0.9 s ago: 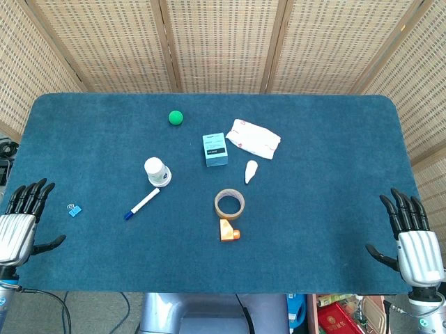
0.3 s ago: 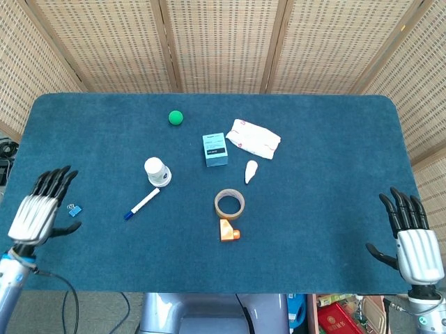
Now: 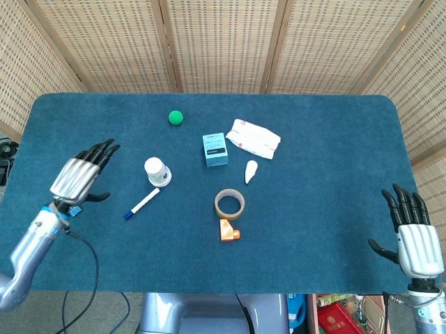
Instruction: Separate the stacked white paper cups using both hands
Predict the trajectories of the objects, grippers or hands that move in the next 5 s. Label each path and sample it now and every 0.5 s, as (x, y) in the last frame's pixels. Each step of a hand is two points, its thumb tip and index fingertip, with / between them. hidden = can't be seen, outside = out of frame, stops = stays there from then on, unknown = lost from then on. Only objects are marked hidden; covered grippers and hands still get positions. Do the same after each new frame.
white paper cup with blue flower print: (157, 172) (157, 172) (157, 172) (154, 167) (159, 160) (190, 169) (219, 180) (224, 183) (229, 184) stops
white paper cup with blue print: (159, 174) (159, 174) (159, 174) (156, 169) (162, 161) (194, 170) (222, 182) (227, 184) (233, 185) stops
left robot hand: (110, 194)/(120, 146) (139, 183)/(152, 149) (152, 180)/(163, 153) (151, 175)/(155, 151) (152, 167)/(150, 144) (179, 174)/(178, 152) (208, 184)/(208, 164) (213, 186)/(213, 166) (220, 188)/(218, 168) stops
right robot hand: (369, 240)/(383, 191) (376, 238)/(391, 188) (377, 237)/(393, 187) (376, 237)/(391, 188) (365, 230)/(372, 185) (338, 214)/(333, 182) (291, 198)/(279, 177) (248, 194)/(232, 177) (246, 189)/(228, 173) (246, 189)/(230, 175) (245, 190)/(231, 177)

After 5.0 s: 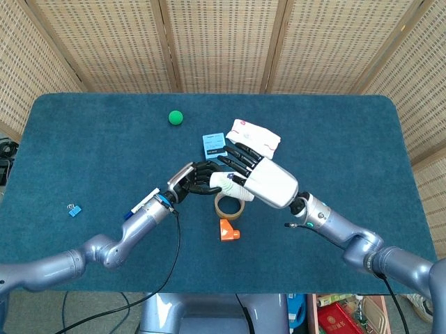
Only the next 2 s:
white paper cup with blue flower print: (231, 185) (197, 169) (155, 161) (125, 168) (123, 175)
white paper cup with blue print: (236, 186) (266, 182) (297, 182) (308, 190) (315, 197)
left robot hand: (222, 189)/(221, 169) (188, 175)/(186, 155) (148, 167)/(146, 147) (120, 176)/(121, 152) (108, 180)/(103, 140)
right robot hand: (245, 190)/(231, 177) (273, 189)/(265, 175) (299, 187)/(289, 170) (303, 191)/(291, 173) (313, 200)/(297, 172)

